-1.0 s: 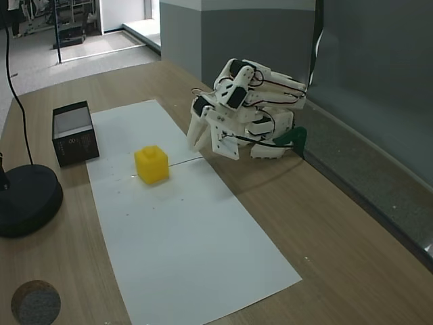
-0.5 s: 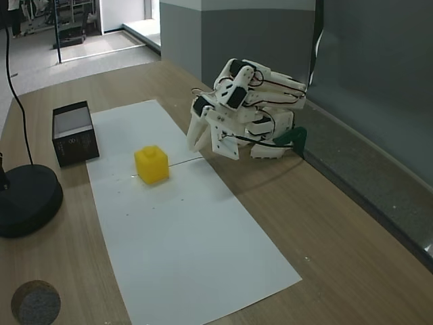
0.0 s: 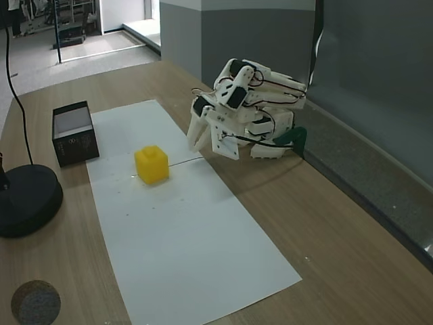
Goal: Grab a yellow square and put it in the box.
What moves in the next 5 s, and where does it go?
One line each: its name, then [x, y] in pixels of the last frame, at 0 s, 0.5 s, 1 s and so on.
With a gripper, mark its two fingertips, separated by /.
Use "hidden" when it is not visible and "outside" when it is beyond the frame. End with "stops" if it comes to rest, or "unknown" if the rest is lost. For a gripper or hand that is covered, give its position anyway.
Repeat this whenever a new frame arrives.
yellow toy block: [152, 165] [152, 165] [152, 165] [152, 165] [152, 165] [152, 165] [152, 165] [137, 147] [99, 103] [75, 89] [75, 117]
gripper: [192, 152]/[192, 152] [192, 152]/[192, 152] [192, 152]/[192, 152] [192, 152]/[192, 152] [173, 131]/[160, 118] [167, 119]/[136, 108] [166, 155]/[134, 163] [162, 163]/[147, 168] [91, 63]/[80, 54] [76, 109]/[65, 102] [77, 113]/[60, 102]

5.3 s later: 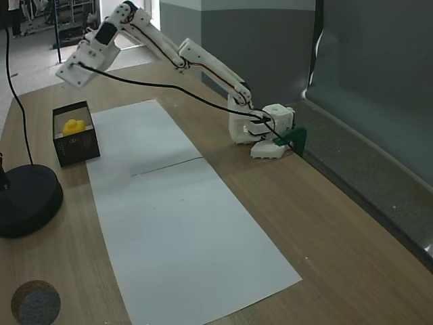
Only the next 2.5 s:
gripper: [77, 81]/[74, 79] [141, 21]/[139, 19] [184, 67]/[184, 67] [177, 88]/[177, 88] [171, 136]/[171, 136] [192, 152]/[192, 152]

